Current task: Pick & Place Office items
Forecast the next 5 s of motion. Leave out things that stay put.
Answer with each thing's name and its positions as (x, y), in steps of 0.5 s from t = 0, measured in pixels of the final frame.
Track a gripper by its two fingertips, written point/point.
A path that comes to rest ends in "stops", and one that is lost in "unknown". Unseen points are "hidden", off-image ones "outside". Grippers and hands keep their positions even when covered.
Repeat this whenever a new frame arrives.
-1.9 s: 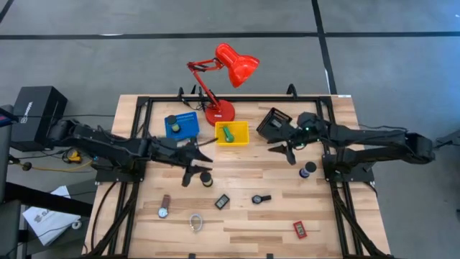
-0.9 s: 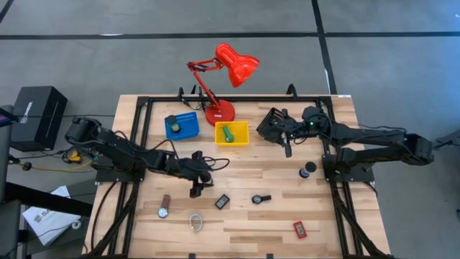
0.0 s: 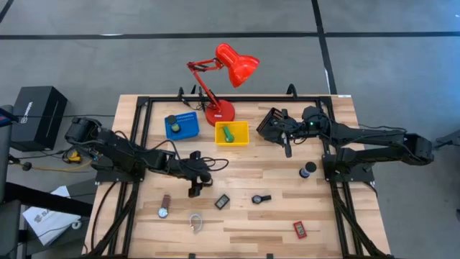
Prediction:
green bottle with black cap: (206, 179) (206, 179) (206, 178) (199, 159) (191, 139) (193, 126) (188, 122) (188, 122) hidden hidden hidden
robot's left gripper: (211, 171)/(211, 185) (211, 171)/(211, 185) (211, 173)/(211, 182) (208, 152)/(210, 161) (185, 112)/(192, 117) (190, 112)/(196, 116) (189, 111)/(197, 115) (189, 107)/(197, 112) (196, 109)/(203, 115) (203, 119)/(207, 125) (203, 119)/(207, 125)
robot's right gripper: (264, 138)/(263, 131) (264, 138)/(263, 131) (264, 138)/(263, 131) (264, 138)/(263, 131) (264, 138)/(263, 131) (264, 138)/(263, 131) (264, 138)/(263, 131) (261, 140)/(261, 133) (254, 132)/(254, 125) (247, 142)/(247, 135) (251, 174)/(248, 165)

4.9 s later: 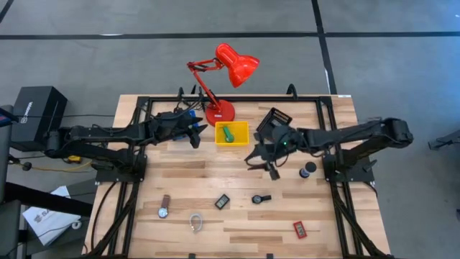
black wristwatch: (261, 199) (261, 199) (261, 199) (260, 198) (257, 195) (257, 196) (257, 196) (255, 194) (240, 143) (237, 134) (239, 137)
robot's right gripper: (248, 169)/(245, 161) (262, 198)/(260, 187) (266, 202)/(265, 192) (267, 200)/(266, 192) (264, 196)/(264, 192) (260, 199)/(260, 190) (261, 198)/(261, 192) (259, 195)/(258, 192) (236, 144)/(237, 141) (236, 133)/(236, 130) (234, 137)/(236, 129)

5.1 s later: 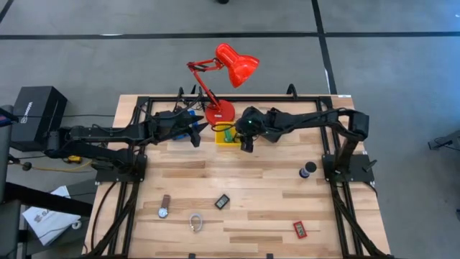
robot's right gripper: (235, 137)/(237, 129) (231, 157)/(229, 148) (227, 199)/(223, 191) (219, 212)/(215, 203) (220, 210)/(217, 202) (220, 211)/(215, 202) (224, 210)/(218, 199) (226, 207)/(221, 197) (228, 200)/(225, 194) (236, 181)/(234, 174) (251, 163)/(249, 156)

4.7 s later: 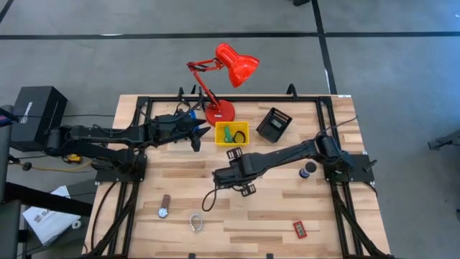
robot's left gripper: (206, 121)/(210, 127) (206, 121)/(210, 127) (207, 125)/(211, 131) (205, 131)/(209, 138) (203, 133)/(207, 140) (205, 131)/(209, 137) (206, 130)/(209, 136) stops
robot's right gripper: (239, 174)/(236, 167) (255, 154)/(253, 146) (259, 128)/(261, 121) (264, 117)/(267, 111) (264, 120)/(267, 114) (255, 131)/(257, 124) (269, 137)/(272, 131) (274, 133)/(277, 128) (272, 131)/(276, 127) stops

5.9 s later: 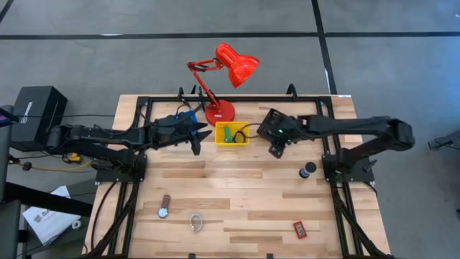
blue bottle with black cap: (308, 170) hidden hidden hidden hidden hidden hidden hidden hidden (229, 160) (229, 161)
robot's left gripper: (208, 124)/(211, 130) (207, 121)/(211, 127) (208, 120)/(212, 126) (208, 120)/(212, 126) (208, 120)/(211, 126) (208, 120)/(212, 126) (208, 119)/(212, 125) (208, 117)/(212, 123) (197, 109)/(201, 116) (191, 112)/(194, 119) (192, 113)/(195, 120)
robot's right gripper: (270, 143)/(275, 135) (298, 167)/(303, 159) (303, 171)/(309, 162) (304, 174)/(311, 165) (305, 174)/(313, 165) (308, 176)/(317, 168) (302, 177)/(308, 171) (277, 178)/(282, 170) (233, 158)/(234, 148) (229, 162)/(228, 153) (229, 165)/(227, 155)

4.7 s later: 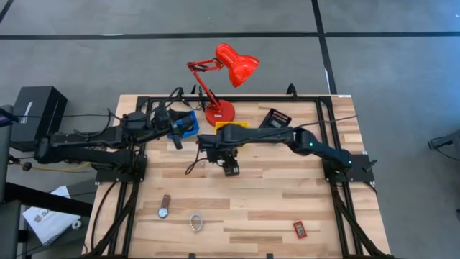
blue bottle with black cap: (229, 160) (229, 161) (229, 161) (229, 161) (229, 161) (229, 161) (229, 161) (229, 161) (229, 162) (227, 159) (221, 147)
robot's left gripper: (192, 113)/(195, 120) (192, 113)/(195, 120) (192, 113)/(195, 120) (193, 121)/(196, 128) (203, 136)/(205, 144) (224, 142)/(225, 150) (234, 148)/(235, 161) (235, 149)/(236, 164) (234, 154)/(234, 167) (234, 155)/(234, 164) (219, 134)/(223, 144)
robot's right gripper: (229, 164)/(228, 155) (229, 165)/(227, 154) (238, 161)/(237, 150) (249, 160)/(248, 148) (255, 161)/(252, 149) (248, 136)/(249, 126) (237, 136)/(239, 125) stops

